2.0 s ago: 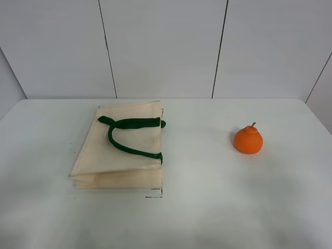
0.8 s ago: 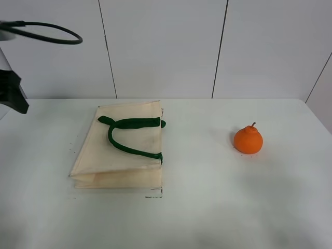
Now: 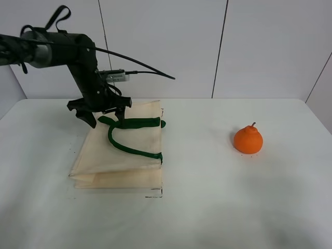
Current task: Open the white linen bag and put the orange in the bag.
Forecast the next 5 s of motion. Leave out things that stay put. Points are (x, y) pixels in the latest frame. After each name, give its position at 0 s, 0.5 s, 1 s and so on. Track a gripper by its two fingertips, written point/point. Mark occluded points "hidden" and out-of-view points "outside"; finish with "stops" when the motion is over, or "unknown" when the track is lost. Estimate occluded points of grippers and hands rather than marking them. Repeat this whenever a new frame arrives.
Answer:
white linen bag with green handles: (123, 147) (123, 147) (123, 147) (122, 145) (120, 135) (122, 120) (126, 117) (123, 118) stops
orange: (248, 140) (248, 140) (248, 140) (248, 140) (248, 140) (248, 140) (248, 140) (247, 141) (241, 102) (173, 89) (139, 95)
left gripper: (94, 128)/(122, 123) (103, 149)/(129, 148) (110, 147)/(121, 146) (112, 112)/(115, 111) (103, 51)/(108, 51) (92, 26)/(97, 27) (91, 22)/(97, 23) stops
right gripper: outside outside outside outside outside (304, 144)/(330, 156) (253, 128)/(286, 128) (245, 143)/(262, 138) (240, 104)/(254, 99) (172, 92)/(186, 87) (134, 97)/(150, 94)

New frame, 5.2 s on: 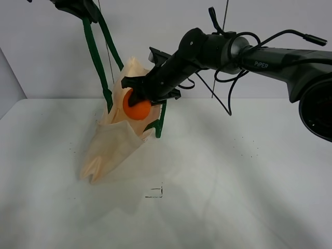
white linen bag with green handles: (123, 120) (126, 123) (127, 123) (127, 123) (127, 123) (127, 123) (127, 123) (131, 135) (133, 139) stops
orange: (137, 104) (120, 133) (121, 133) (121, 133) (121, 133) (121, 133) (121, 133) hidden hidden hidden hidden
left gripper: (91, 22)/(97, 22) (91, 22)/(97, 22) (91, 22)/(98, 23) (91, 22)/(98, 23) (91, 22)/(98, 23) (91, 22)/(98, 23) (91, 22)/(98, 23) (109, 60)/(114, 61) (106, 83)/(122, 82) (97, 97)/(125, 96) (53, 105)/(83, 103)
right gripper: (130, 106)/(147, 103) (153, 99)/(185, 93) (208, 94)/(240, 89) (250, 98)/(284, 96) (276, 133)/(308, 132) outside outside outside outside outside outside

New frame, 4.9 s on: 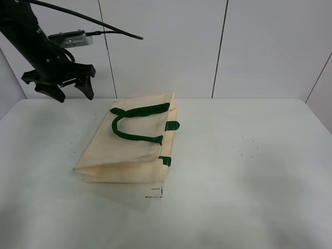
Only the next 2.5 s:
left gripper: (62, 102)/(91, 100) (26, 117)/(59, 116) (5, 140)/(43, 139) outside outside outside

